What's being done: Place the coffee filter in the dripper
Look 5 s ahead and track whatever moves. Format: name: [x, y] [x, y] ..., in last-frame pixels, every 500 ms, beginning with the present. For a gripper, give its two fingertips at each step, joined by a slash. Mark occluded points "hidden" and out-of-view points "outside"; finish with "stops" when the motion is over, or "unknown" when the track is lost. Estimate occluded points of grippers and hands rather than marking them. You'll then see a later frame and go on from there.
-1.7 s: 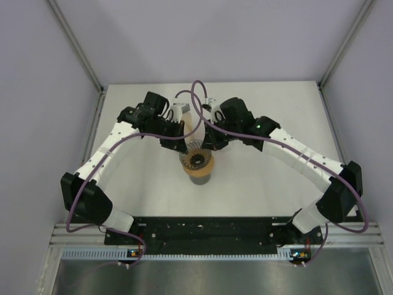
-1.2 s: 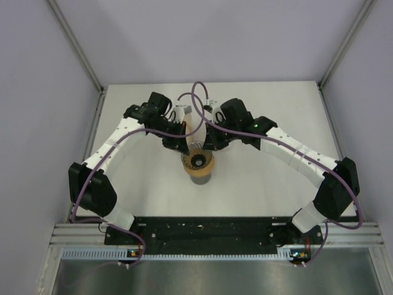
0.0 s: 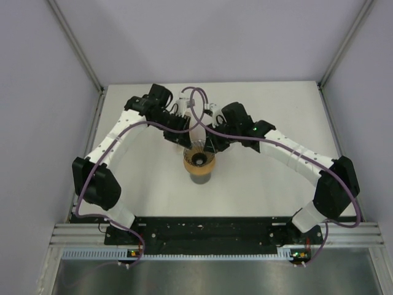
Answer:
white paper coffee filter: [182, 133] [182, 133] [182, 133] [182, 133] [182, 133] [180, 133] [173, 125] hidden hidden hidden [176, 109]
robot's left gripper: [188, 146]/[192, 148] [178, 132]/[183, 133] [175, 121]/[179, 123] [182, 125]/[187, 126] [180, 129]/[185, 130] [183, 133]/[183, 133] [177, 122]/[177, 122] [162, 103]/[162, 103] [165, 107]/[165, 107] [166, 109]/[166, 109] [161, 109]/[169, 105]
robot's right gripper: [204, 150]/[207, 147] [201, 144]/[209, 139] [214, 131]/[223, 126] [216, 134]/[226, 129] [217, 135]/[227, 130] [219, 135]/[228, 129] [220, 133]/[230, 127] [175, 122]/[188, 109] [162, 122]/[173, 111] [165, 115]/[170, 111] [178, 113]/[178, 113]

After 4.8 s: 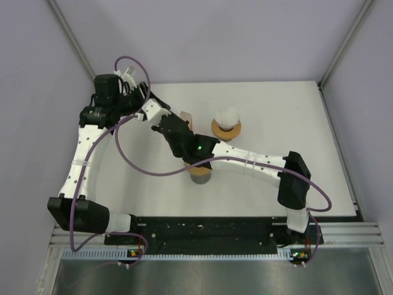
white paper coffee filter: [169, 111] [190, 106] [199, 135] [200, 142] [200, 147] stops
robot's left gripper: [164, 111]/[169, 107] [155, 100]/[166, 101] [171, 112]/[181, 117] [175, 131]/[185, 135] [178, 136]/[187, 138] [179, 134]/[188, 137] stops
robot's right gripper: [171, 113]/[171, 113] [194, 108]/[195, 108] [200, 137]/[201, 137] [200, 143]/[201, 143] [197, 147]/[204, 141] [199, 136]/[207, 128] [197, 136]/[198, 135] [198, 140]/[199, 140] [204, 126]/[213, 119] [199, 136]/[203, 132] [199, 139]/[200, 138]

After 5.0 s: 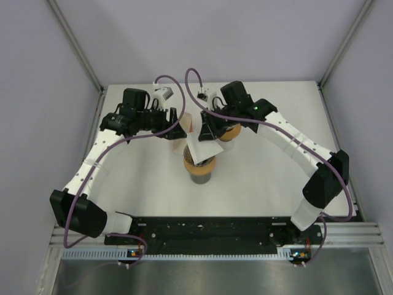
white paper coffee filter: [203, 147] [199, 149] [197, 150] [196, 150] [197, 150] [196, 150] [195, 150] [198, 151] [198, 152] [195, 151] [194, 147]
robot's left gripper: [177, 132]/[186, 135] [176, 128]/[186, 131] [179, 135]/[187, 139] [183, 144]/[187, 146] [185, 144]/[186, 145] [186, 146]/[187, 147] [183, 142]/[187, 145] [173, 133]/[180, 134] [172, 145]/[179, 143] [169, 146]/[175, 143] [164, 145]/[173, 144]
robot's right gripper: [198, 140]/[200, 138] [194, 149]/[194, 148] [195, 154]/[195, 153] [194, 158]/[194, 157] [191, 157]/[193, 149] [198, 145]/[198, 144] [197, 157]/[197, 157] [200, 160]/[200, 160] [199, 163]/[199, 163] [196, 162]/[196, 162] [194, 156]/[195, 156]

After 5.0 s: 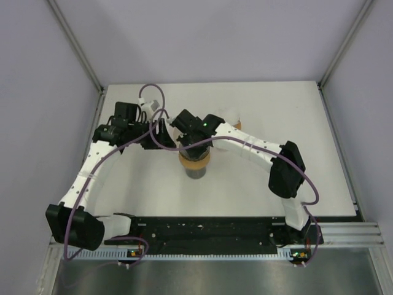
robot's left gripper: [166, 146]/[176, 146] [172, 146]/[182, 148] [181, 145]/[182, 145] [182, 143]/[182, 143] [183, 144]/[183, 144] [178, 145]/[186, 147] [180, 142]/[188, 144] [179, 141]/[186, 143] [183, 143]/[183, 143] [181, 143]/[185, 144] [175, 141]/[185, 144]
robot's right gripper: [194, 156]/[195, 156] [194, 155]/[194, 155] [193, 154]/[194, 154] [193, 150]/[194, 150] [192, 144]/[192, 143] [189, 145]/[190, 145] [188, 146]/[189, 145] [187, 145]/[187, 145] [188, 147]/[188, 146] stops

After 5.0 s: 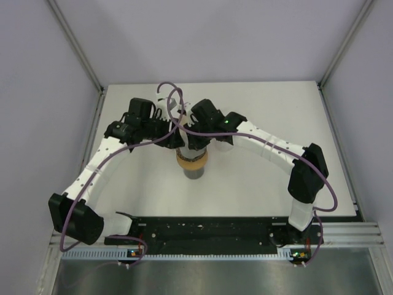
robot's left gripper: [175, 141]/[184, 144] [167, 134]/[177, 137] [165, 135]/[174, 136] [168, 146]/[176, 145] [166, 142]/[174, 140] [173, 146]/[175, 146] [174, 145]/[175, 145] [173, 146]/[176, 146] [168, 141]/[178, 141] [139, 115]/[157, 115] [116, 129]/[136, 125]
robot's right gripper: [189, 148]/[190, 148] [188, 144]/[188, 143] [187, 156]/[187, 155] [189, 156]/[189, 156] [188, 156]/[188, 156] [187, 156]/[187, 156] [188, 151]/[189, 151] [193, 137]/[194, 136] [214, 120]/[217, 119] [256, 109]/[280, 108] [279, 128]/[301, 133]

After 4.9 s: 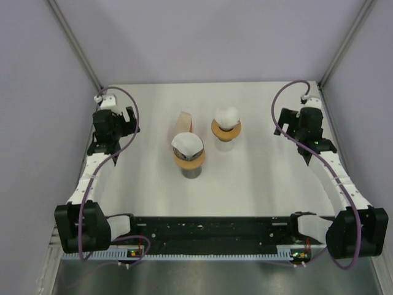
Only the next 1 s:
robot's left gripper: [116, 124]/[136, 120] [116, 141]/[135, 136] [113, 140]/[133, 134]
robot's right gripper: [279, 125]/[302, 130] [276, 138]/[297, 142] [273, 136]/[295, 138]

